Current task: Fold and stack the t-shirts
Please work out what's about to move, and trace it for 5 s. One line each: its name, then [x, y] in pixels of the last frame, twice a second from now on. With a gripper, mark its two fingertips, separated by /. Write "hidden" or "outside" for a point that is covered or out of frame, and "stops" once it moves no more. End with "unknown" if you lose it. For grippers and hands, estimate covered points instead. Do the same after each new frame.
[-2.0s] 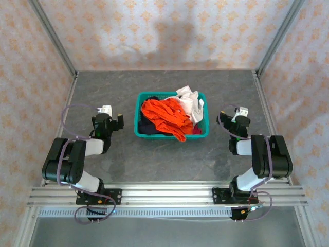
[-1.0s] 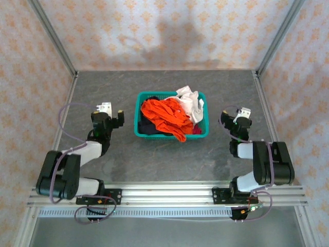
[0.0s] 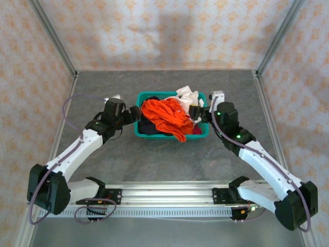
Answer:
teal plastic basket: [171, 115] [173, 114] [184, 109] [199, 108] [199, 108] [202, 107] [207, 105] [229, 95] [241, 87] [241, 80] [241, 80]
orange t-shirt: [168, 117] [169, 116] [181, 111] [195, 109] [195, 109] [198, 108] [203, 106] [225, 95] [236, 86] [236, 79] [236, 79]
white t-shirt: [188, 105] [189, 103] [197, 96] [212, 96] [212, 96] [215, 95] [219, 93] [239, 84] [250, 77] [249, 72] [249, 72]
dark navy t-shirt: [155, 118] [157, 118] [169, 114] [184, 112] [184, 112] [187, 111] [191, 109] [213, 96] [226, 87] [227, 79] [227, 79]
dark red t-shirt: [196, 129] [196, 129] hidden hidden hidden hidden hidden hidden [262, 98] [261, 91] [261, 91]
robot's left gripper: [121, 116]/[136, 111] [134, 122]/[139, 119] [154, 122]/[155, 121] [157, 119]/[168, 116] [132, 118]/[150, 124] [133, 118]/[150, 131] [141, 121]/[156, 134] [149, 121]/[163, 135] [150, 120]/[164, 133] [151, 119]/[165, 133] [155, 118]/[169, 132]
robot's right gripper: [193, 105]/[212, 103] [186, 105]/[204, 103] [187, 102]/[206, 102] [185, 99]/[203, 101] [158, 101]/[176, 101] [162, 110]/[167, 109] [172, 107]/[174, 106] [202, 93]/[204, 92] [207, 83]/[209, 82] [208, 77]/[210, 76] [200, 75]/[212, 73]

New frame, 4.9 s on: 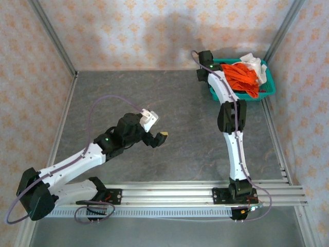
orange t-shirt: [236, 79] [236, 79] [236, 79] [234, 73] [219, 64] [180, 69] [168, 86] [178, 102] stops
robot's left gripper: [152, 119]/[166, 133] [167, 122]/[179, 137] [175, 122]/[187, 138] [175, 122]/[187, 138] [170, 117]/[183, 134] [146, 120]/[161, 138] [135, 120]/[153, 133] [128, 120]/[146, 120] [117, 127]/[134, 122] [113, 129]/[131, 124] [117, 130]/[134, 125]
robot's right gripper: [203, 76]/[211, 74] [208, 65]/[225, 66] [235, 74]/[248, 79] [241, 67]/[241, 67] [226, 36]/[226, 36] [179, 39]/[179, 39] [193, 71]/[200, 77] [188, 88]/[200, 91] [155, 111]/[163, 107] [156, 109]/[159, 107] [162, 89]/[162, 89]

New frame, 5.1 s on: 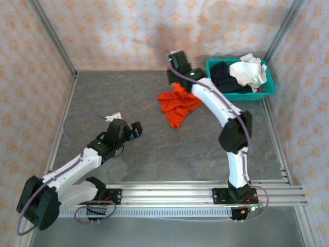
orange t-shirt: [179, 99] [187, 96] [189, 98] [187, 97] [177, 93] [169, 87] [161, 81] [159, 92] [158, 107] [158, 110] [158, 110]
robot's left gripper: [121, 131]/[138, 125] [141, 117]/[156, 109] [159, 112]/[170, 104] [162, 104]/[162, 104] [121, 72]/[121, 72] [99, 72]/[99, 72] [98, 48]/[98, 48] [86, 65]/[86, 65] [112, 113]/[112, 113] [109, 110]/[124, 101] [113, 135]/[127, 125]
robot's right gripper: [175, 73]/[175, 73] [217, 72]/[217, 72] [226, 74]/[226, 74] [227, 75]/[227, 75] [239, 62]/[239, 62] [237, 57]/[237, 57] [212, 32]/[212, 32] [221, 51]/[221, 51] [206, 105]/[206, 105] [201, 98]/[201, 98] [202, 109]/[202, 109]

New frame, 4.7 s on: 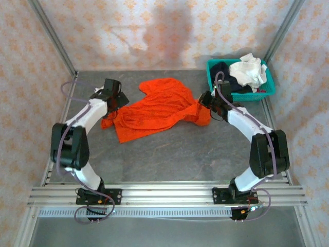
orange t-shirt: [158, 110] [158, 110] [158, 110] [158, 110] [158, 111] [158, 113] [158, 114] [158, 116] [159, 117] stops
robot's left gripper: [108, 111]/[122, 101] [114, 136]/[125, 128] [119, 141]/[125, 136] [116, 142]/[123, 135] [118, 144]/[122, 140] [119, 142]/[119, 142] [112, 141]/[112, 141] stops
robot's right gripper: [201, 98]/[201, 98] [202, 109]/[202, 109] [202, 110]/[202, 110] [202, 110]/[202, 110] [202, 111]/[202, 111] [195, 123]/[196, 123] [200, 125]/[211, 128] [196, 134]/[204, 136] [197, 137]/[202, 138] [202, 134]/[202, 134] [207, 140]/[207, 140]

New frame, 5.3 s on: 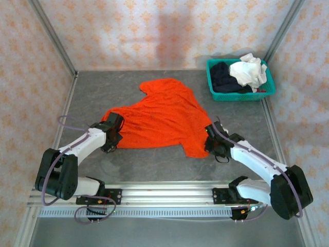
orange t-shirt: [161, 120] [162, 120] [162, 120] [165, 113] [170, 120] [167, 126] [157, 77] [150, 54] [149, 100] [151, 118] [151, 118]
robot's left gripper: [111, 143]/[111, 143] [111, 144]/[111, 144] [111, 145]/[111, 145] [107, 132]/[107, 132] [101, 111]/[101, 111] [109, 108]/[109, 108] [100, 50]/[100, 50] [79, 47]/[79, 47] [99, 135]/[99, 135] [100, 148]/[100, 148] [88, 147]/[101, 134]
robot's right gripper: [209, 147]/[212, 148] [210, 147]/[219, 152] [211, 151]/[211, 151] [217, 124]/[217, 124] [228, 92]/[228, 92] [200, 96]/[200, 96] [196, 30]/[196, 30] [207, 30]/[207, 30] [199, 127]/[199, 127] [202, 143]/[202, 143] [201, 136]/[211, 140]

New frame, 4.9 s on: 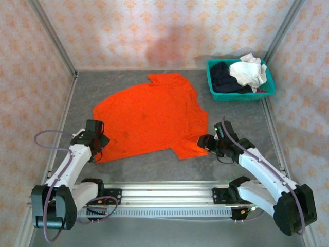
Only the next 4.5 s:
orange t-shirt: [151, 118] [151, 118] [151, 118] [152, 119] [153, 119] [153, 119] [152, 118] [151, 116] [150, 114] [152, 111]
robot's left gripper: [90, 154]/[102, 141] [95, 124]/[106, 114] [100, 102]/[109, 96] [103, 100]/[112, 93] [103, 99]/[112, 92] [99, 93]/[112, 83] [105, 118]/[113, 112] [106, 114]/[114, 109] [106, 107]/[114, 102] [108, 104]/[116, 99]
robot's right gripper: [200, 143]/[210, 148] [191, 112]/[198, 114] [181, 99]/[186, 100] [187, 100]/[191, 101] [186, 100]/[191, 103] [181, 100]/[189, 103] [181, 106]/[190, 109] [182, 108]/[191, 111] [186, 103]/[190, 105] [190, 97]/[193, 98]

